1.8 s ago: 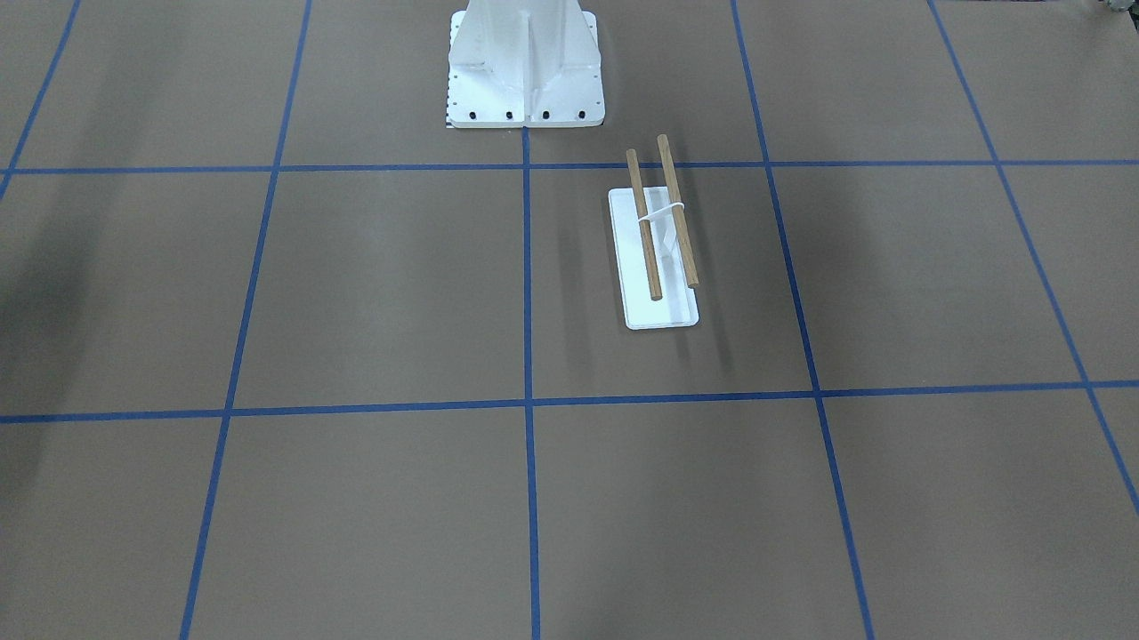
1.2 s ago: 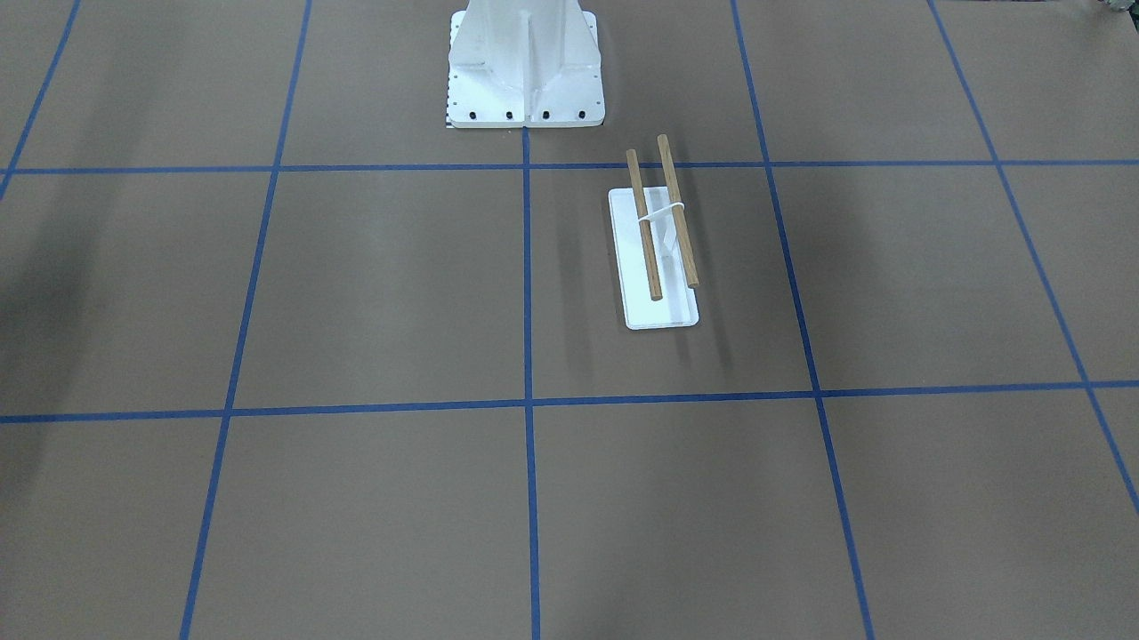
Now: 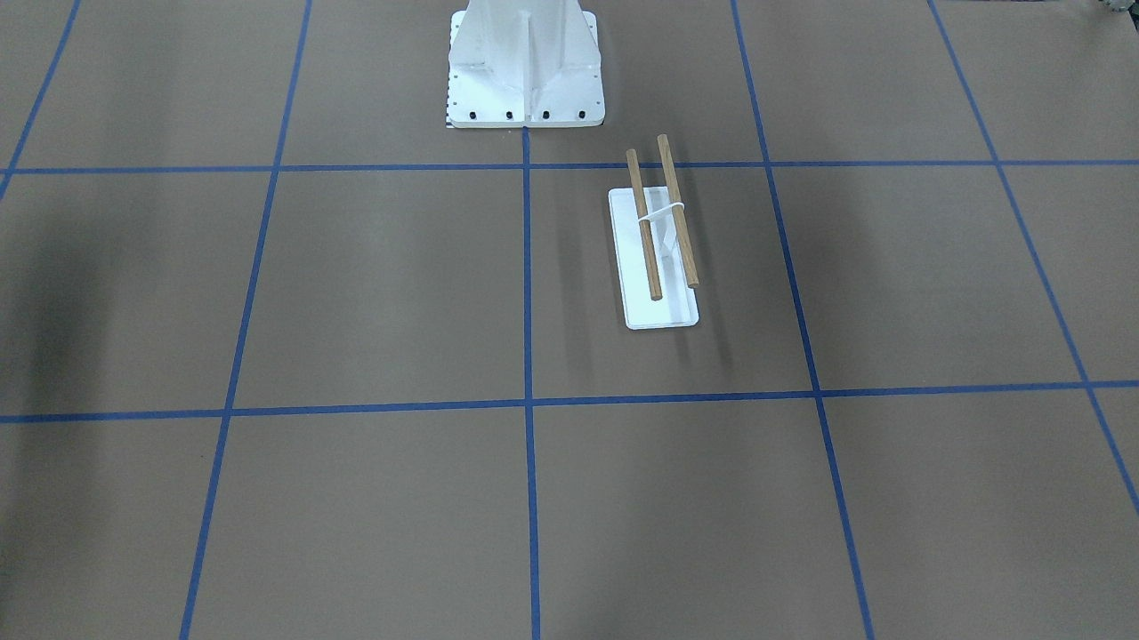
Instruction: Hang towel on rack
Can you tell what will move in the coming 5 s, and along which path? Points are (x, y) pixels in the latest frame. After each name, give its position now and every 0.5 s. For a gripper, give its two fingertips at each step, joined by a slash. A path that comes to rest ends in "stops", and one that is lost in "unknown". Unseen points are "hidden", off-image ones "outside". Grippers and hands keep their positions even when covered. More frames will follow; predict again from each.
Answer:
blue towel: hidden hidden (228, 331) (325, 300) (393, 283) (434, 277) (474, 272) (493, 266) (498, 258) (503, 250) (512, 243)
robot's left gripper: outside outside/(1132, 263) (1047, 300)/(991, 301) (811, 266)/(773, 291) (650, 197)/(617, 232) (611, 199)/(587, 235) (570, 205)/(551, 240) (545, 203)/(526, 235) (543, 204)/(524, 235) (536, 204)/(517, 234) (523, 218)/(517, 228)
robot's right gripper: outside outside (152, 314)/(150, 314) (290, 255)/(288, 255) (391, 236)/(389, 237) (452, 225)/(450, 226) (483, 215)/(481, 215) (494, 201)/(493, 201) (503, 191)/(501, 192) stops

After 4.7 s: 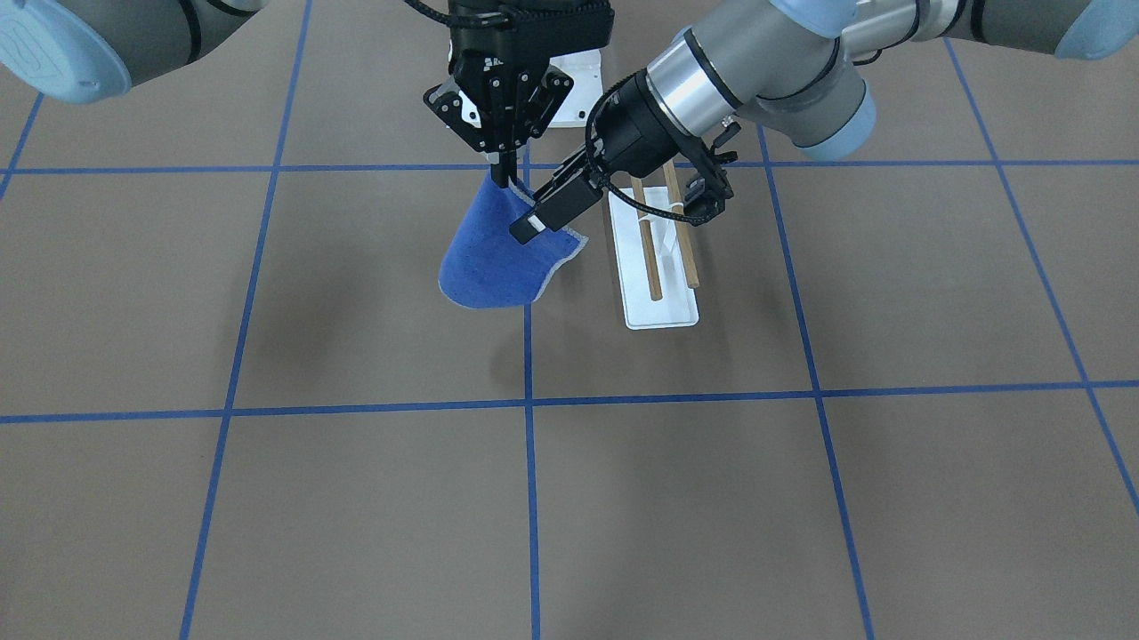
blue towel: (505, 247) (518, 239) (530, 231) (542, 223) (595, 220) (651, 218) (681, 220) (680, 228) (660, 238) (651, 242) (651, 242)
robot's left gripper: (532, 208)/(516, 233) (520, 221)/(519, 223) (521, 221)/(520, 221) (544, 205)/(543, 205) (615, 184)/(614, 184) (678, 190)/(677, 189) (717, 200)/(716, 200) (734, 212)/(719, 208) (774, 216)/(740, 209) (832, 237)/(803, 232) (988, 298)/(967, 295)
robot's right gripper: (505, 185)/(503, 186) (505, 186)/(503, 186) (508, 175)/(477, 184) (443, 114)/(355, 134) (351, 115)/(255, 132) (295, 133)/(192, 145) (242, 152)/(135, 158) (226, 158)/(117, 161) (217, 158)/(106, 161) (175, 165)/(63, 167) (74, 212)/outside

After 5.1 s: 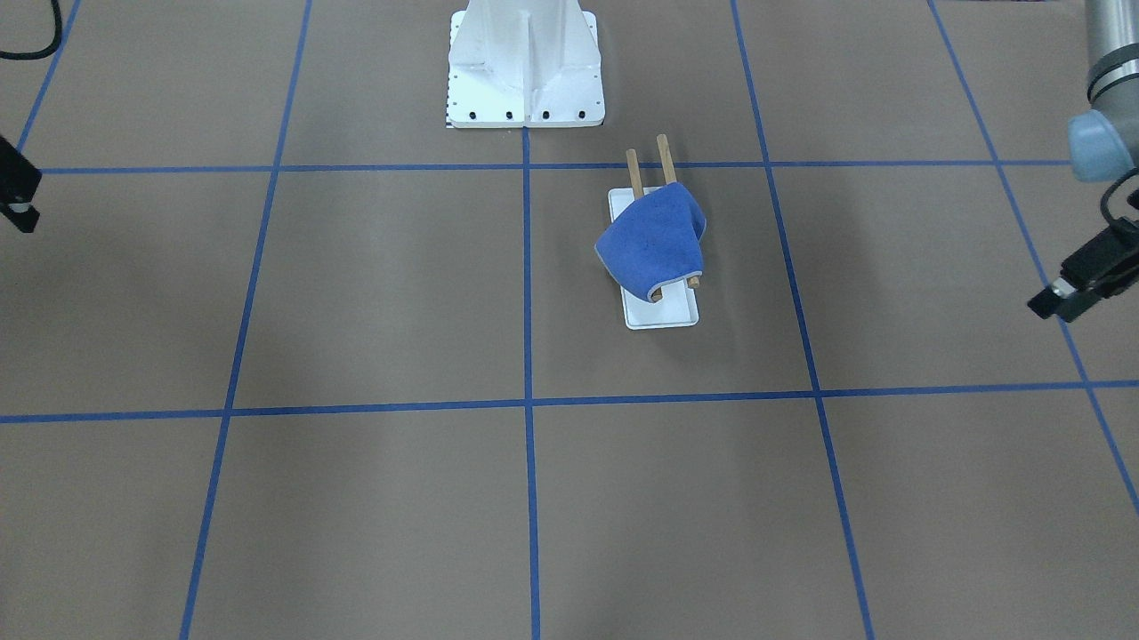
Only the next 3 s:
robot's left gripper: (1043, 315)/(1020, 310) outside outside outside outside outside outside/(1136, 285)
robot's right gripper: (29, 224)/outside outside outside outside outside outside outside

